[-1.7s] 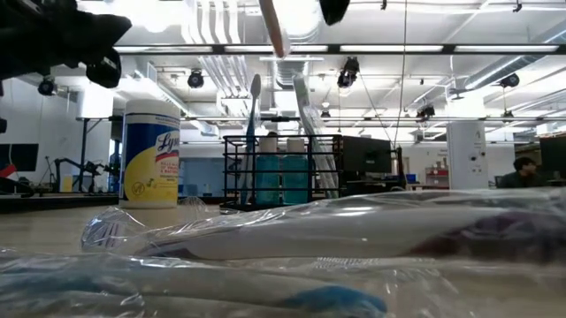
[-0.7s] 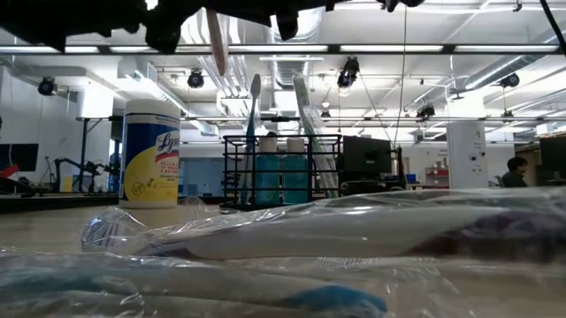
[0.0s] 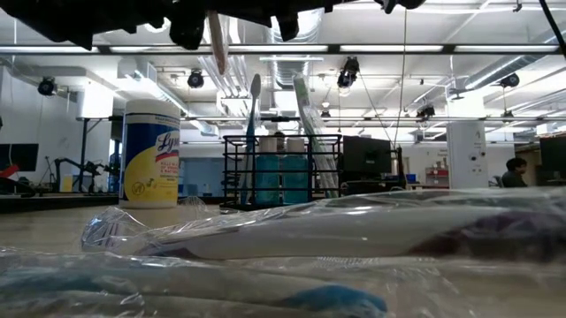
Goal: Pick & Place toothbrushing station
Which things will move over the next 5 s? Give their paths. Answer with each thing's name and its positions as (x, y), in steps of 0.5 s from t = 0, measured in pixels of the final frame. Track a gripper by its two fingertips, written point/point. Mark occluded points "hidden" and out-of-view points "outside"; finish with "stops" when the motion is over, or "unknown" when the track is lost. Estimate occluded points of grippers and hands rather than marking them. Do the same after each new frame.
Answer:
wrapped orange toothbrush: (212, 7) (208, 4) (184, 1) (139, 0) (109, 10) (110, 17) (160, 23) (212, 37) (227, 78) (242, 119) (246, 135)
robot's left gripper: outside outside outside outside outside (119, 27)/(116, 25) outside (220, 14)/(219, 12) (244, 62)/(243, 61) (256, 109)/(255, 109) (258, 112)/(253, 110)
robot's right gripper: (208, 2)/(208, 3) outside/(208, 0) outside outside outside (423, 33)/(423, 33) stops

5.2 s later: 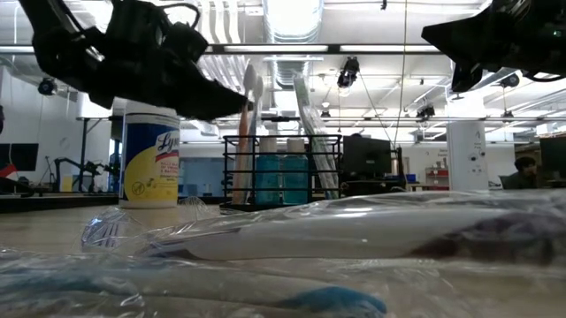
wrapped green toothbrush: (314, 214) (314, 214) (314, 214) (314, 214) (314, 214) (314, 214) (314, 214) (323, 214) (341, 187) (356, 68) (400, 45)
robot's left gripper: (252, 99)/(244, 95) (189, 44)/(176, 36) (131, 61)/(131, 60) (128, 76)/(127, 75) stops
robot's right gripper: (422, 32)/(422, 32) (422, 33)/(421, 33) (421, 33)/(421, 33) (388, 39)/(388, 39) (346, 60)/(345, 65) (387, 181)/(366, 189) (402, 213)/(375, 214) (413, 290)/(387, 270) (398, 253)/(397, 252) (332, 38)/(332, 38) (403, 32)/(403, 33)

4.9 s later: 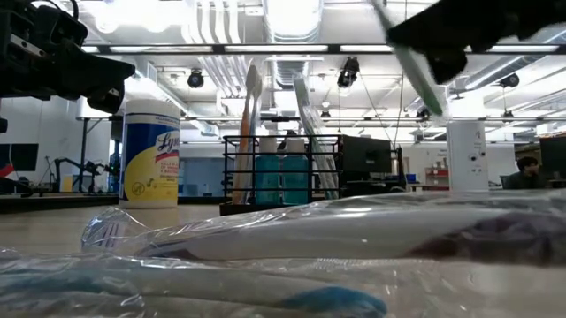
wrapped green toothbrush: (402, 49) (390, 25) (378, 0) (330, 28) (326, 46) (323, 68) (320, 94) (315, 120) (317, 127) (321, 129) (322, 131)
robot's right gripper: (389, 35)/(389, 35) (429, 37)/(429, 37) outside (325, 30)/(325, 31) (316, 57)/(317, 57) (323, 73)/(323, 74) (319, 91)/(319, 92) (308, 111)/(308, 111) (305, 113)/(311, 117) (306, 86)/(314, 94) (310, 91)/(310, 92)

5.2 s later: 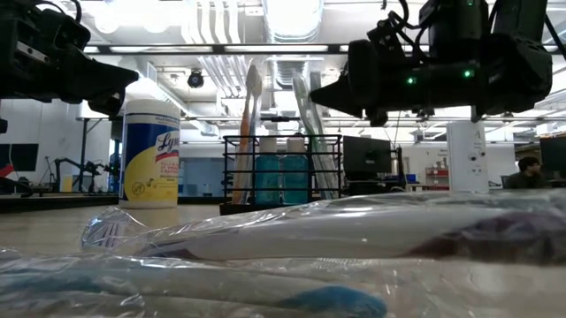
robot's right gripper: (310, 98)/(310, 98) (310, 110)/(311, 110) (311, 82)/(317, 89) (344, 28)/(348, 41) outside (446, 45)/(446, 45) (446, 53)/(445, 53) (446, 65)/(446, 66) (447, 73)/(446, 73) (446, 76)/(446, 77) (444, 97)/(444, 97)

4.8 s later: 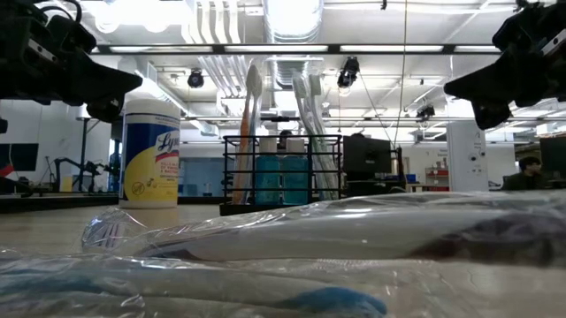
wrapped purple toothbrush: (336, 232) (336, 232) (336, 232) (336, 232) (336, 232) (336, 232) (336, 232) (336, 232) (336, 232) (331, 228) (316, 230)
wrapped blue and white toothbrush: (181, 290) (181, 290) (181, 290) (181, 290) (181, 290) (181, 290) (181, 290) (181, 290) (181, 290) (184, 285) (186, 275)
robot's left gripper: (134, 90)/(134, 90) (135, 95)/(134, 94) (135, 93)/(134, 93) (135, 93)/(134, 93) (129, 84)/(128, 83) (122, 35)/(121, 35) (147, 20)/(126, 1) outside (204, 4)/outside (164, 195)/(75, 190) (182, 236)/(112, 251)
robot's right gripper: (445, 89)/(445, 89) (446, 93)/(445, 93) (439, 77)/(439, 77) (438, 91)/(437, 91) (437, 94)/(437, 95) (440, 93)/(440, 93) (441, 95)/(441, 95) stops

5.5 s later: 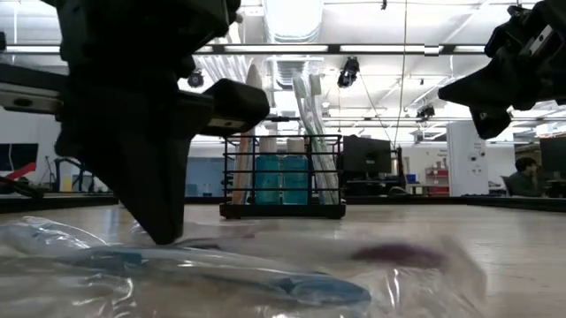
wrapped purple toothbrush: (301, 248) (302, 201) (287, 110) hidden (270, 5) (279, 2) (281, 2) (278, 6) (270, 5) (260, 2) (255, 0)
robot's left gripper: (175, 215)/(173, 215) (216, 166)/(215, 166) (235, 80)/(235, 80) outside outside outside outside outside outside outside outside
robot's right gripper: (438, 93)/(438, 93) (437, 77)/(437, 77) (418, 12)/(417, 12) outside outside/(258, 4) outside/(242, 1) outside outside outside outside outside

